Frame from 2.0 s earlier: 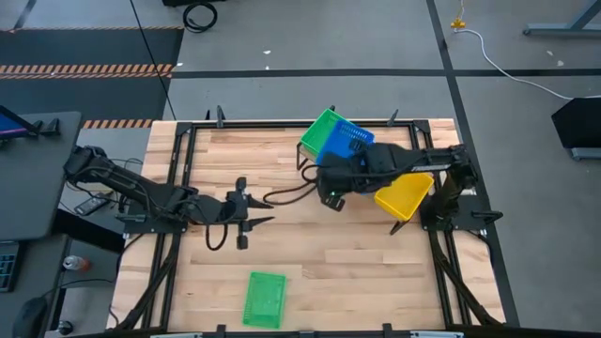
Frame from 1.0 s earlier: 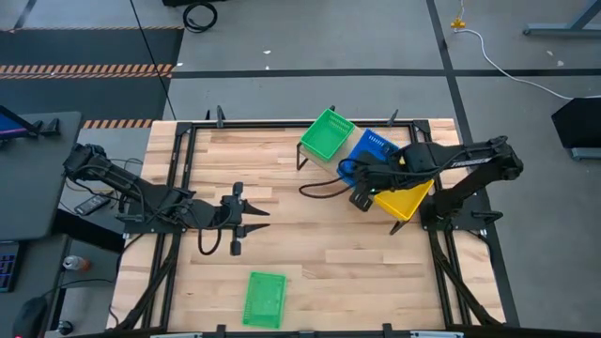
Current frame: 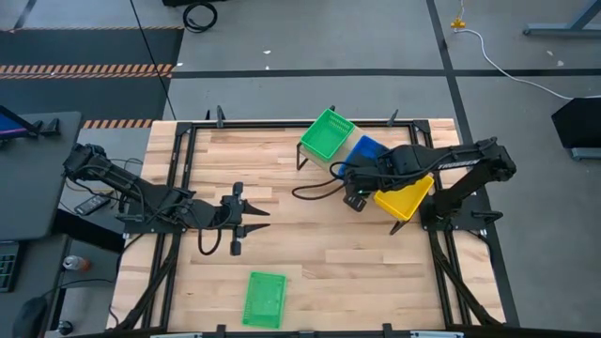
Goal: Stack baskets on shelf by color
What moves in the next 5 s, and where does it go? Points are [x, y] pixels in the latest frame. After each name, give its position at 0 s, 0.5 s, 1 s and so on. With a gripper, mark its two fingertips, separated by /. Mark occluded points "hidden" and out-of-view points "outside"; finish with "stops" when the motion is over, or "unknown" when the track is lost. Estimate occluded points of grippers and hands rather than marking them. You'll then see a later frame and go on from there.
green plastic basket: [265, 300] [265, 300] [265, 300] [265, 300] [265, 300] [264, 294] [263, 286] [276, 242] [293, 190] [309, 137] [321, 131]
robot's left gripper: [270, 215]/[270, 224] [271, 224]/[269, 233] [266, 266]/[263, 277] [263, 312]/[259, 322] [258, 320]/[255, 331] [259, 312]/[257, 326] [260, 309]/[260, 310] [274, 278]/[274, 278] [294, 198]/[294, 198] [299, 151]/[299, 152] [308, 153]/[307, 154]
robot's right gripper: [353, 182]/[359, 173] [353, 189]/[359, 178] [352, 239]/[355, 227] [361, 275]/[363, 263] [368, 293]/[370, 282] [368, 295]/[370, 284] [365, 290]/[366, 279] [356, 280]/[358, 268] [349, 270]/[350, 257] [344, 261]/[346, 249] [339, 254]/[342, 242]

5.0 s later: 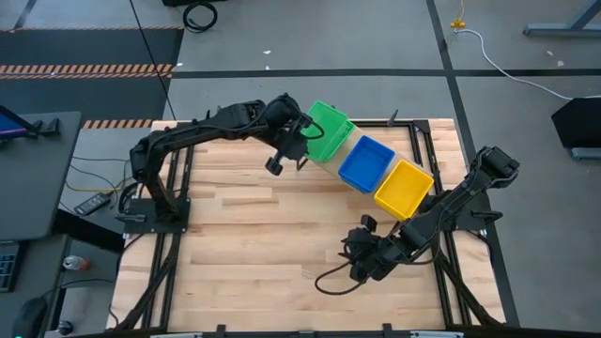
robot's left gripper: [308, 153]/[307, 154] [306, 155]/[306, 156] [306, 153]/[306, 154] [306, 153]/[306, 154] [314, 149]/[313, 149] [314, 144]/[313, 146] [315, 135]/[312, 141] [312, 141]/[308, 148] [309, 134]/[307, 142] [282, 153]/[282, 154] [237, 168]/[237, 168]
robot's right gripper: [339, 254]/[342, 242] [338, 254]/[342, 243] [338, 255]/[342, 245] [337, 256]/[341, 245] [337, 257]/[340, 246] [339, 260]/[341, 248] [338, 260]/[341, 248] [338, 260]/[341, 248] [339, 255]/[341, 243] [370, 224]/[370, 220] [394, 227]/[394, 227]

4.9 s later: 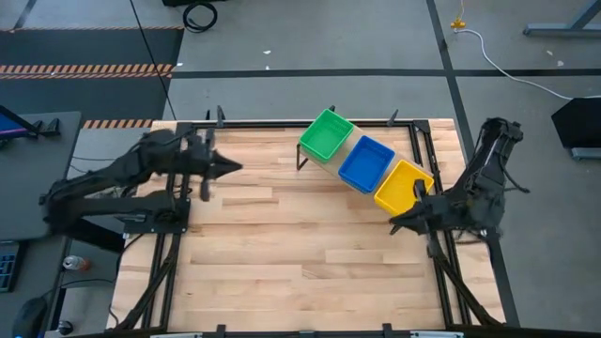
robot's left gripper: [246, 165]/[245, 165] [222, 179]/[222, 179] [225, 184]/[225, 184] [228, 183]/[228, 183] [228, 180]/[228, 180] [229, 181]/[229, 183] [232, 182]/[232, 183] [236, 193]/[236, 194] [236, 199]/[236, 201] stops
robot's right gripper: [389, 219]/[389, 218] [416, 243]/[415, 243] [429, 257]/[429, 257] [417, 254]/[417, 253] [406, 235]/[406, 235] [399, 240]/[399, 239] stops

